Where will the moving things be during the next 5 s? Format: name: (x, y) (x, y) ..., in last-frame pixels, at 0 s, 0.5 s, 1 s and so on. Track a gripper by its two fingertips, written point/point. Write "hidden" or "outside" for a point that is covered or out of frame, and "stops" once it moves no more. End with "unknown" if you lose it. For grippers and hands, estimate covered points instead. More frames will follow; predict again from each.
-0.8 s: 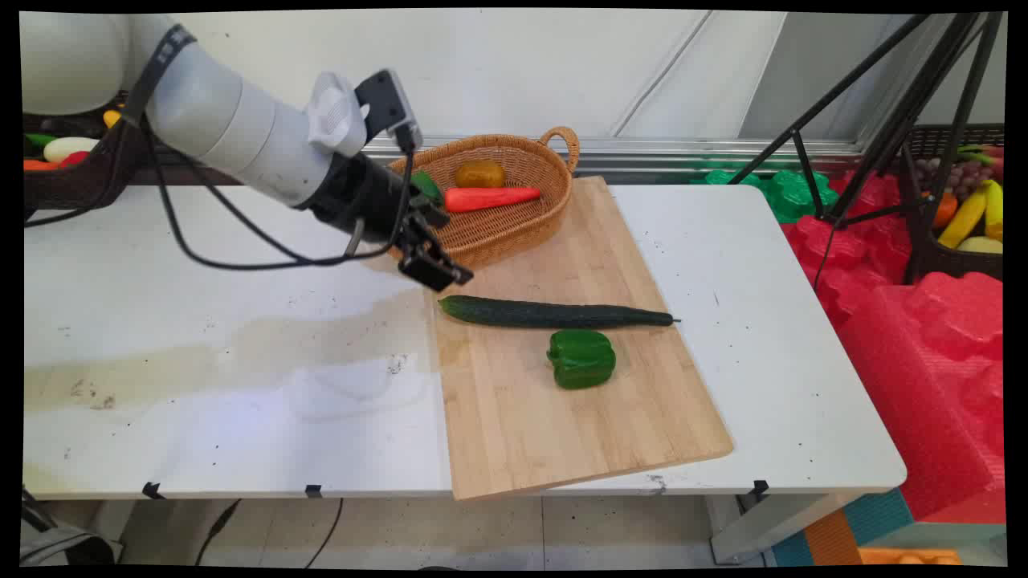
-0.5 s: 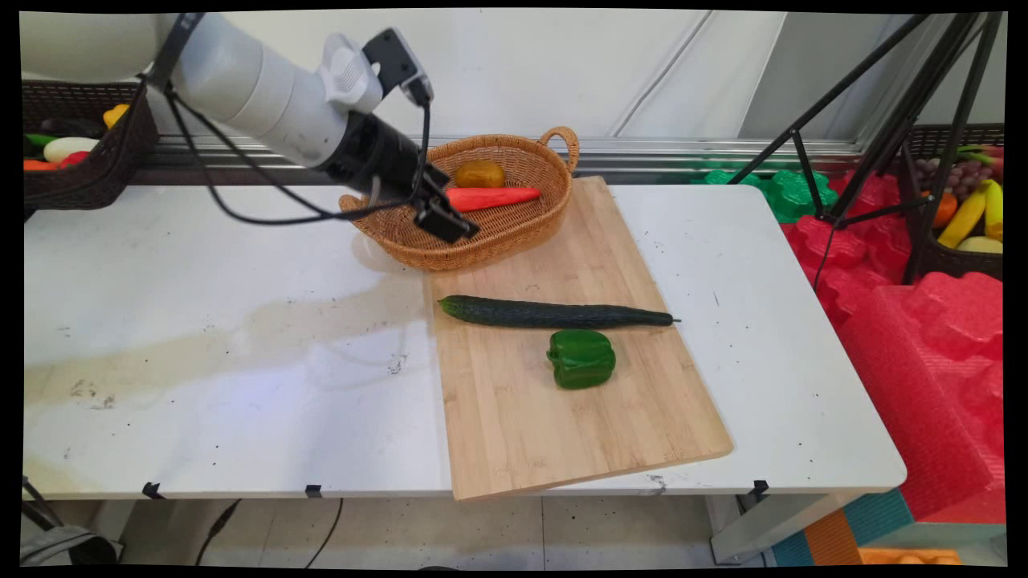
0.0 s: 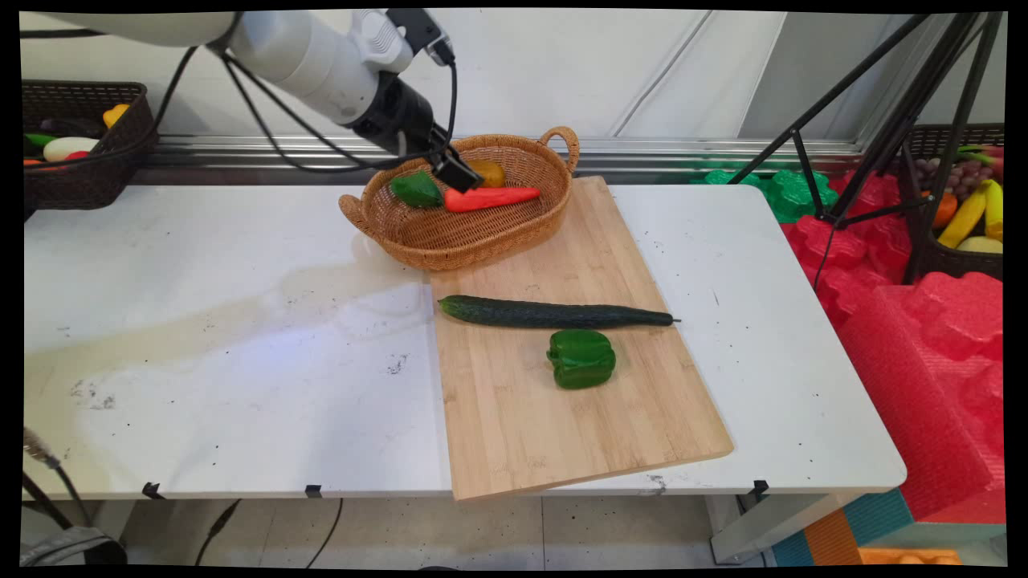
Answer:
yellow bell pepper: (479, 175) (479, 175) (479, 175) (479, 175) (479, 175) (479, 175) (480, 177) (481, 173) (487, 158) (503, 172) (526, 215)
small dark green pepper: (416, 191) (416, 191) (416, 191) (416, 191) (416, 191) (416, 191) (424, 203) (438, 228) (443, 239) stops
black robot gripper: (464, 189)/(477, 180) (470, 171)/(480, 163) (478, 175)/(481, 164) (485, 180)/(481, 165) (493, 185)/(482, 167) (498, 194)/(484, 171) (503, 198)/(486, 173) (506, 190)/(488, 166) (514, 177)/(498, 154) (531, 194)/(516, 169) (556, 238)/(542, 211)

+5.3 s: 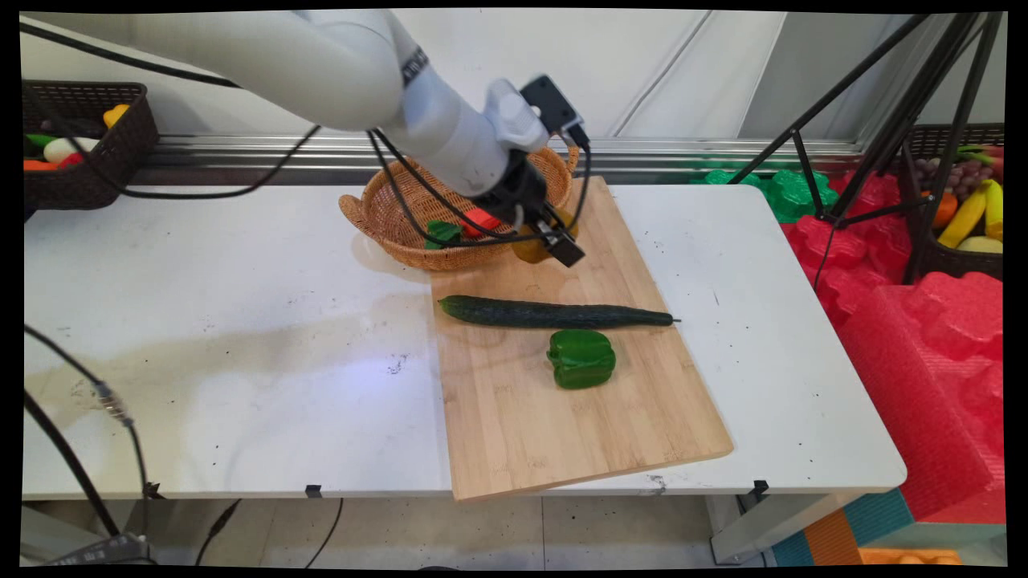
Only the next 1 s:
yellow bell pepper: (543, 238) (573, 250) (583, 268)
black robot gripper: (573, 262)/(561, 233) (601, 271)/(589, 242) (610, 289)/(598, 260)

